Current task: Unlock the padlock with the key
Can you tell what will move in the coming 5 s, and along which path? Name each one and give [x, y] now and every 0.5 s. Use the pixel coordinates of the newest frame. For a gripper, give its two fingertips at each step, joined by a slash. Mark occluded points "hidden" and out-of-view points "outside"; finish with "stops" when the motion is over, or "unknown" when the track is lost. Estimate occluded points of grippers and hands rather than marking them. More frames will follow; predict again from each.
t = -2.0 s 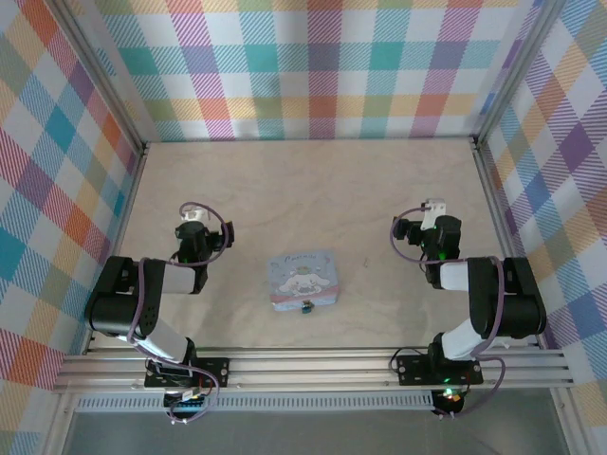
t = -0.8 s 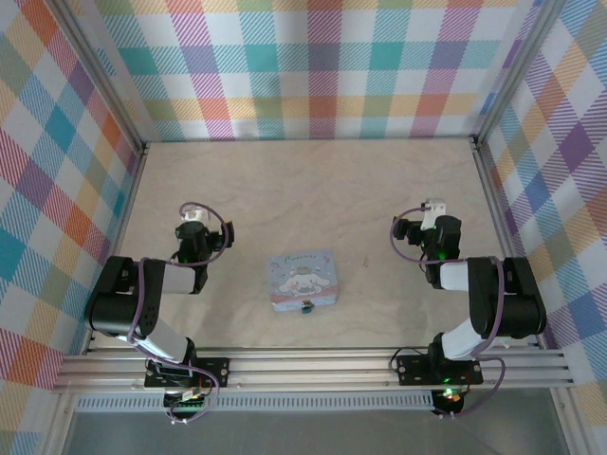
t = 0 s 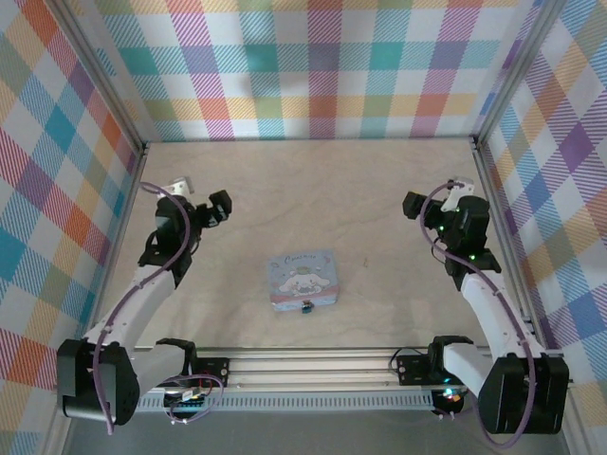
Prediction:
light blue cartoon tin box: [303, 281] [303, 281] [303, 281] [304, 279] [304, 260] [308, 233] [309, 227] stops
small teal padlock: [306, 308] [306, 308] [306, 308] [307, 306] [304, 286] [303, 258] [303, 252] stops
robot's left gripper: [192, 204]/[222, 194] [267, 255]/[294, 258] [296, 271]/[323, 280] [286, 271]/[312, 277] [289, 255]/[311, 262] [291, 219]/[311, 228] [286, 215]/[310, 227] [261, 231]/[289, 235] [254, 241]/[282, 242] [253, 241]/[281, 242] [258, 243]/[285, 234]
robot's right gripper: [411, 194]/[443, 201] [392, 227]/[419, 238] [390, 230]/[418, 240] [391, 230]/[418, 240] [390, 230]/[418, 241] [371, 246]/[395, 252] [364, 258]/[382, 262] [362, 261]/[372, 262] [363, 263]/[369, 263] [367, 263]/[367, 263] [367, 251]/[367, 251]

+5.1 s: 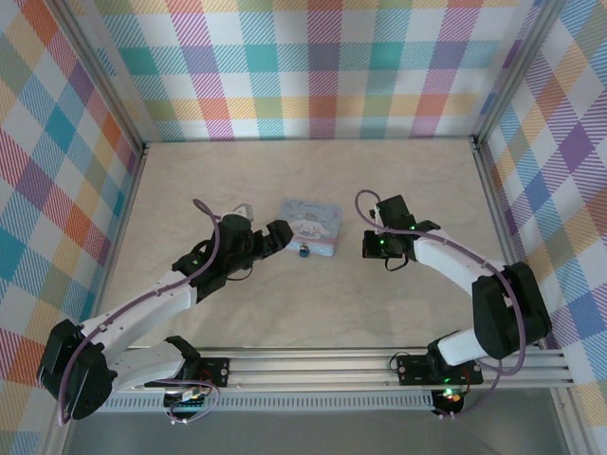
small metal key: [365, 251] [351, 237] [328, 219] [305, 213] [304, 219] [305, 222] [305, 222] [305, 222] [301, 218] [296, 212] [300, 215]
robot's left gripper: [262, 243]/[287, 229] [287, 226]/[296, 205] [303, 225]/[303, 201] [314, 224]/[311, 201] [313, 219]/[310, 203] [311, 219]/[309, 206] [309, 216]/[307, 209] [308, 215]/[307, 213] [303, 215]/[303, 215] [297, 195]/[297, 195] [305, 202]/[305, 202]
robot's right gripper: [366, 249]/[366, 249] [352, 232]/[352, 232] [330, 215]/[331, 215] [308, 210]/[308, 210] [306, 216]/[307, 216] [308, 220]/[308, 220] [309, 221]/[309, 221] [309, 221]/[309, 221] [310, 223]/[312, 223] [315, 224]/[320, 222] [305, 225]/[308, 222]

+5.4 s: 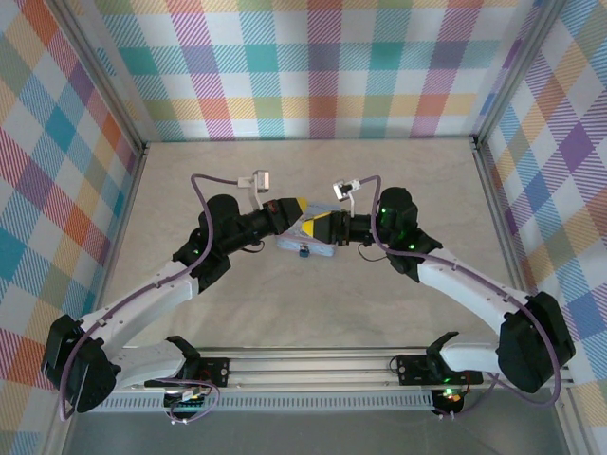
small metal key: [303, 217] [304, 217] [305, 217] [305, 216] [322, 220] [358, 226] [371, 229] [377, 231] [376, 233] [366, 236] [338, 238]
robot's left gripper: [306, 202]/[306, 202] [308, 203]/[308, 203] [310, 203]/[310, 203] [309, 202]/[309, 202] [295, 208]/[309, 205] [294, 229]/[314, 228] [325, 232]/[345, 236] [324, 238]/[345, 243] [329, 243]/[349, 248] [317, 251]/[338, 256] [290, 251]/[311, 253]
robot's right gripper: [303, 227]/[305, 224] [302, 224]/[303, 222] [302, 221]/[303, 220] [304, 220]/[304, 220] [321, 227]/[321, 227] [366, 230]/[366, 230] [377, 236]/[378, 236] [379, 236]/[379, 236] [379, 237]/[379, 238] [371, 239]/[371, 240] [340, 244]/[341, 244]

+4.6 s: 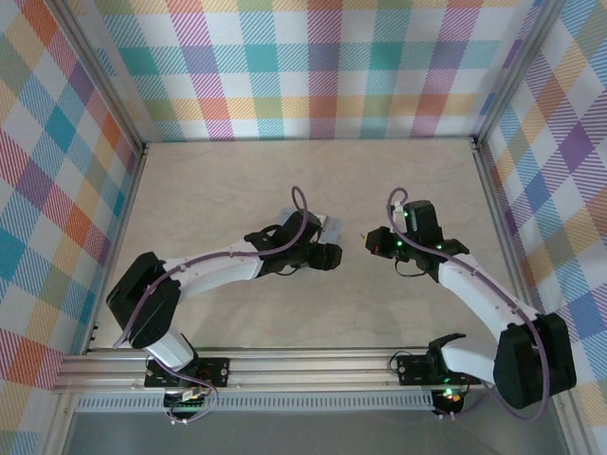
small metal key: [363, 237] [331, 239] [322, 234] [321, 233] [320, 233] [320, 233] [320, 233] [321, 233] [324, 240] [330, 258] [328, 266]
robot's left gripper: [316, 251]/[337, 256] [282, 258]/[302, 259] [281, 262]/[300, 264] [287, 264]/[304, 267] [295, 262]/[309, 264] [297, 263]/[308, 264] [297, 261]/[307, 262] [299, 260]/[306, 260] [302, 263]/[307, 262] [308, 260]/[313, 258] [312, 258]/[316, 255]
robot's right gripper: [366, 241]/[366, 241] [335, 243]/[335, 243] [324, 239]/[325, 239] [324, 240]/[325, 240] [324, 240]/[324, 240] [324, 239]/[324, 239] [324, 239]/[324, 239] [323, 238]/[323, 238] [330, 231]/[330, 231] [339, 258]/[339, 258] [332, 270]/[332, 270]

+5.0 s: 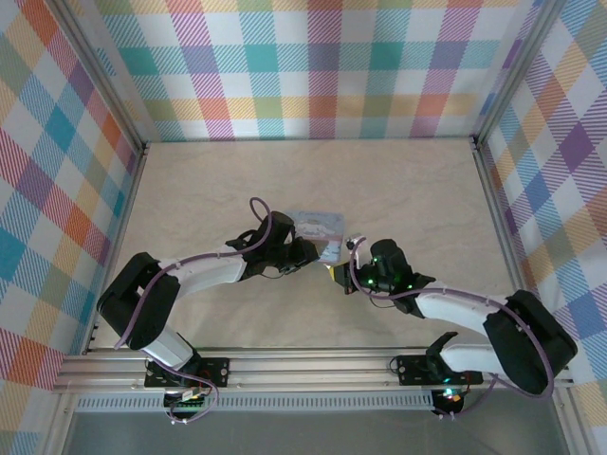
small metal key: [327, 266] [325, 266] [322, 265] [321, 264] [320, 263] [319, 262] [318, 260] [316, 258] [315, 256] [315, 253] [316, 251]
robot's right gripper: [331, 270]/[331, 270] [329, 270]/[329, 270] [326, 267]/[326, 267] [325, 268]/[325, 267] [324, 266]/[324, 266] [323, 265]/[323, 265] [323, 264]/[323, 264] [320, 261]/[320, 261] [320, 259]/[320, 259] [318, 255]/[318, 255] [321, 253]/[321, 252]

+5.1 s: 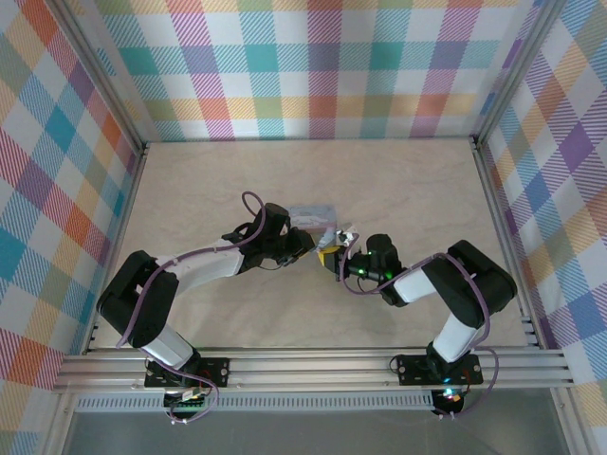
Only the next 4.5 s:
small teal padlock: [308, 246] [309, 246] [309, 245] [309, 244] [310, 249] [311, 254] [313, 260] stops
small metal key: [316, 250] [316, 249] [315, 248] [315, 246] [315, 252] [316, 257] [318, 263] stops
robot's left gripper: [310, 250]/[314, 247] [311, 250]/[315, 247] [311, 249]/[315, 246] [311, 247]/[315, 244] [311, 248]/[315, 245] [311, 256]/[317, 251] [303, 266]/[317, 256] [291, 264]/[306, 254] [289, 259]/[301, 249] [293, 263]/[304, 254]
robot's right gripper: [321, 252]/[321, 252] [322, 253]/[322, 253] [320, 252]/[320, 252] [318, 248]/[318, 248] [319, 248]/[319, 248] [319, 258]/[319, 258] [320, 264]/[320, 264] [319, 265]/[320, 265] [317, 268]/[317, 268] [315, 268]/[315, 268]

